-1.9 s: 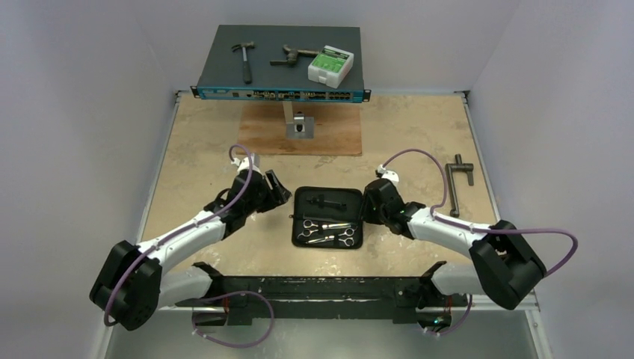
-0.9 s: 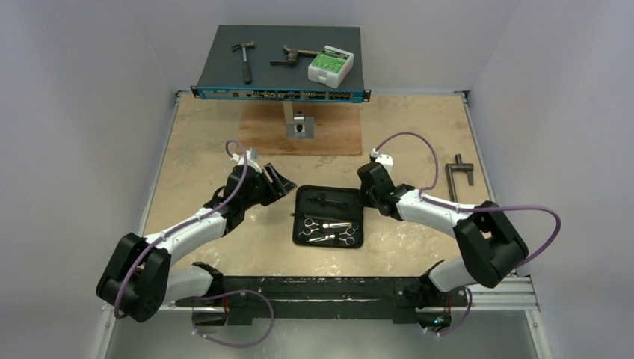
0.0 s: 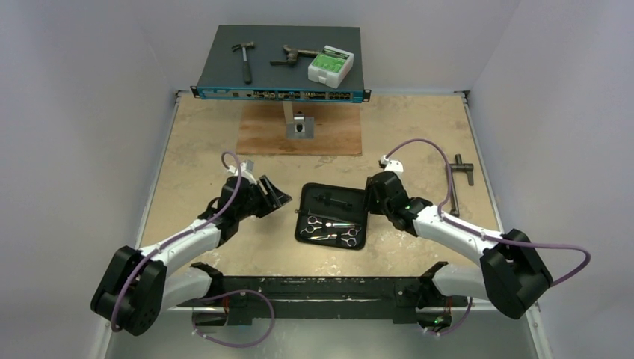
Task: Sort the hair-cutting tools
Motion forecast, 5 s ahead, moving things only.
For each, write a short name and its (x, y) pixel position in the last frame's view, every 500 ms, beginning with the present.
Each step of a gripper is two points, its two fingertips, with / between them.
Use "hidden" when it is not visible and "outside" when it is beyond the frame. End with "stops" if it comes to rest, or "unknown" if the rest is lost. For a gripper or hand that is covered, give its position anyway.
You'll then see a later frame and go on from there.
robot's left gripper: (280, 203)/(289, 197) (278, 227)/(287, 224) (292, 230)/(295, 229) (296, 232)/(298, 232) (295, 234)/(297, 233) (295, 235)/(297, 234) stops
robot's right gripper: (364, 200)/(373, 201) (349, 210)/(349, 210) (334, 220)/(334, 220) (336, 220)/(336, 220) (338, 217)/(338, 217) (336, 214)/(336, 214) (325, 216)/(325, 216) (323, 217)/(323, 217) (327, 210)/(327, 210) (328, 204)/(328, 204) (323, 234)/(329, 232)

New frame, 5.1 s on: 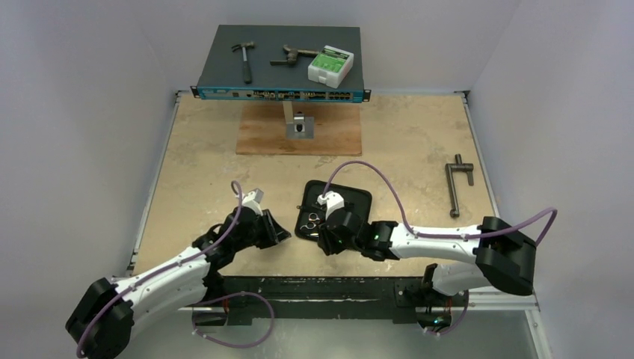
black zippered tool case: (333, 215) (333, 215) (333, 215) (333, 215) (333, 216) (335, 218) (327, 228) (333, 228) stops
robot's left gripper: (287, 235)/(289, 234) (276, 236)/(280, 235) (275, 237)/(279, 236) (272, 236)/(276, 235) (272, 236)/(276, 235) (272, 237)/(275, 236) (270, 235)/(274, 234) (276, 235)/(280, 233) (308, 214)/(312, 213) (321, 218)/(324, 218) (322, 211)/(326, 210)
robot's right gripper: (320, 242)/(326, 239) (327, 243)/(332, 239) (328, 244)/(328, 244) (320, 242)/(326, 238) (324, 244)/(329, 240) (324, 242)/(324, 242) (311, 235)/(311, 235) (333, 216)/(333, 216) (346, 220)/(346, 220) (345, 222)/(358, 222) (344, 230)/(350, 230)

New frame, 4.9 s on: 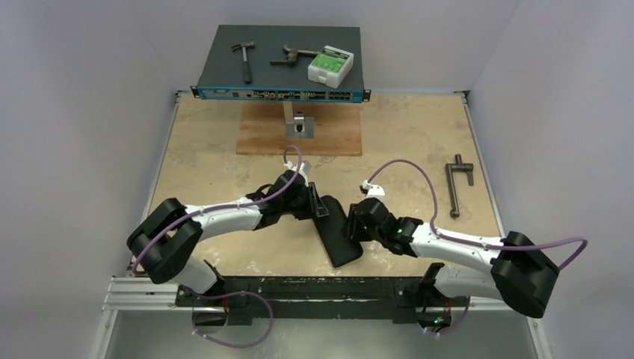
black zippered tool case: (336, 231) (335, 231) (329, 230) (325, 231) stops
robot's left gripper: (324, 212)/(328, 211) (296, 196)/(304, 193) (309, 196)/(319, 194) (300, 205)/(301, 205) (281, 230)/(284, 229) (277, 201)/(284, 199) (297, 199)/(303, 198) (309, 211)/(313, 210) (305, 226)/(309, 226) (286, 235)/(292, 233) (303, 231)/(306, 231)
robot's right gripper: (344, 230)/(351, 230) (342, 230)/(347, 230) (336, 229)/(343, 229) (332, 226)/(338, 227) (327, 217)/(341, 216) (327, 242)/(337, 240) (341, 265)/(341, 265) (341, 252)/(343, 252) (342, 226)/(347, 227) (338, 232)/(348, 233) (323, 235)/(333, 235)

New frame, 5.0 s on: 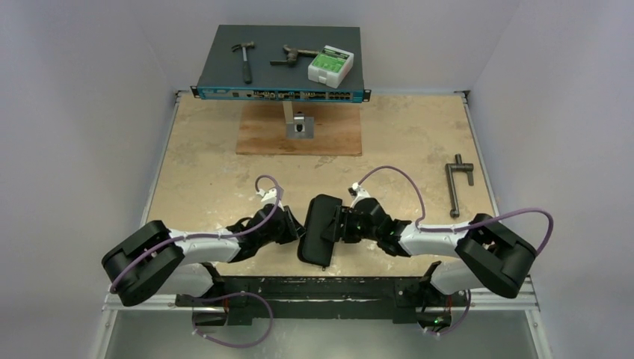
black zippered tool case: (320, 231) (322, 225) (323, 225) (326, 225) (331, 226) (335, 226) stops
robot's left gripper: (304, 231)/(306, 231) (306, 227)/(308, 227) (301, 228)/(304, 227) (287, 233)/(293, 232) (314, 258)/(321, 262) (322, 257)/(330, 263) (326, 259)/(334, 266) (328, 259)/(335, 265) (331, 258)/(331, 258) stops
robot's right gripper: (322, 235)/(333, 235) (326, 228)/(332, 228) (326, 227)/(331, 228) (338, 229)/(341, 230) (341, 230)/(344, 232) (343, 230)/(345, 232) stops

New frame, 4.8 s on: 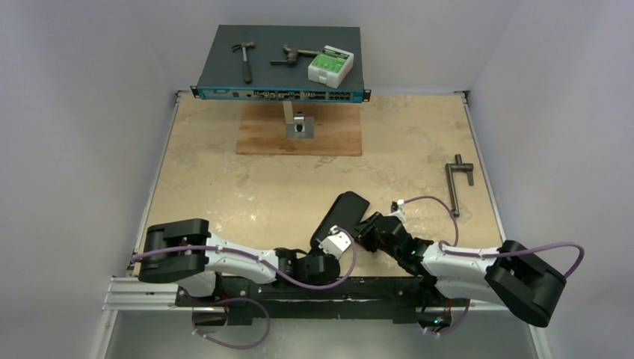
black zippered tool case: (339, 225) (338, 225) (338, 225) (338, 225) (338, 226) (338, 226) (336, 226) (334, 223) (326, 225) stops
robot's left gripper: (329, 259)/(329, 259) (323, 261)/(323, 261) (317, 262)/(317, 262) (305, 259)/(305, 259) (307, 253)/(318, 261) (303, 218)/(319, 222) (317, 226)/(329, 229) (322, 227)/(326, 228) (298, 223)/(312, 223) (295, 235)/(311, 235) (302, 229)/(317, 229)
robot's right gripper: (347, 231)/(349, 233) (345, 231)/(347, 233) (345, 232)/(346, 233) (345, 231)/(347, 233) (343, 231)/(348, 235) (341, 234)/(351, 239) (333, 235)/(341, 240) (339, 236)/(339, 236) (333, 236)/(333, 236) (332, 238)/(333, 238) (334, 238)/(345, 240)

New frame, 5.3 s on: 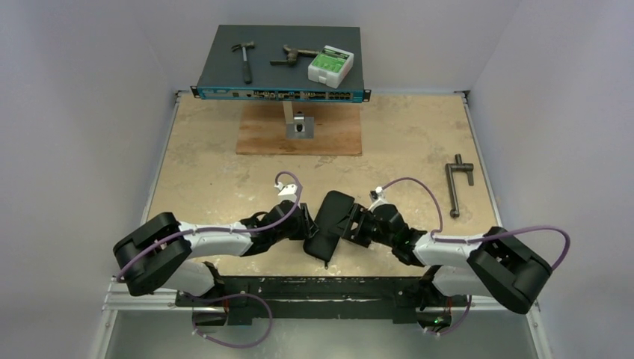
robot's left gripper: (311, 228)/(317, 228) (316, 226)/(318, 225) (317, 226)/(319, 225) (296, 230)/(309, 227) (298, 235)/(309, 234) (301, 229)/(310, 229) (299, 232)/(308, 232) (304, 231)/(311, 233) (303, 227)/(309, 230) (301, 225)/(306, 228) (294, 218)/(294, 221)
robot's right gripper: (331, 230)/(342, 236) (327, 223)/(337, 230) (335, 229)/(336, 229) (336, 233)/(336, 233) (335, 242)/(335, 242) (333, 240)/(333, 240) (332, 237)/(332, 237) (331, 236)/(331, 236) (330, 230)/(330, 230) stops

